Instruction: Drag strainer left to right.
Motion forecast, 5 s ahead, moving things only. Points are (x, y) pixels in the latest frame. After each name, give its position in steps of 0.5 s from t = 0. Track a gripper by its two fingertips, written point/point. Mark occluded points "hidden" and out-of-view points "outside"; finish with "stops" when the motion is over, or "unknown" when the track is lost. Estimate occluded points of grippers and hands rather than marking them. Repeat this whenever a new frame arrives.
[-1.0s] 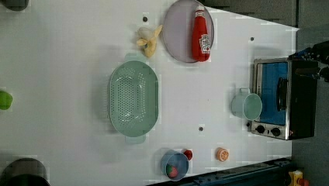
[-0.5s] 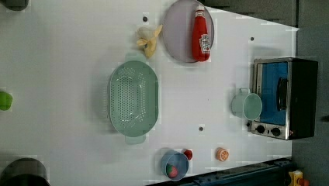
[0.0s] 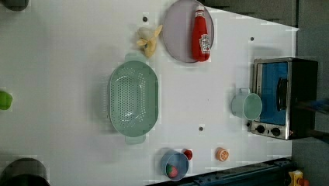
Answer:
green oval strainer: (134, 99) (134, 99) (134, 99) (134, 99) (135, 98) (138, 97) (142, 99) (154, 101) (170, 99) (185, 96) (195, 98)
black robot gripper: (295, 105)/(307, 133) (182, 109)/(199, 135) (139, 106)/(150, 134) (134, 97)/(141, 123) (140, 85)/(144, 110) (144, 83)/(147, 108) (145, 86)/(148, 111) (159, 88)/(161, 111) (174, 87)/(177, 109) (188, 85)/(190, 107) (197, 85)/(201, 106)

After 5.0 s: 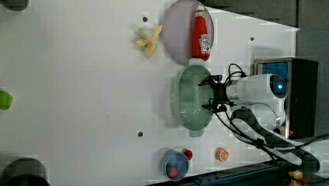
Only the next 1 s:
green oval strainer: (195, 98) (206, 98) (216, 98)
black robot gripper: (198, 85)/(202, 106) (209, 86)/(212, 107) (219, 87)/(222, 108)

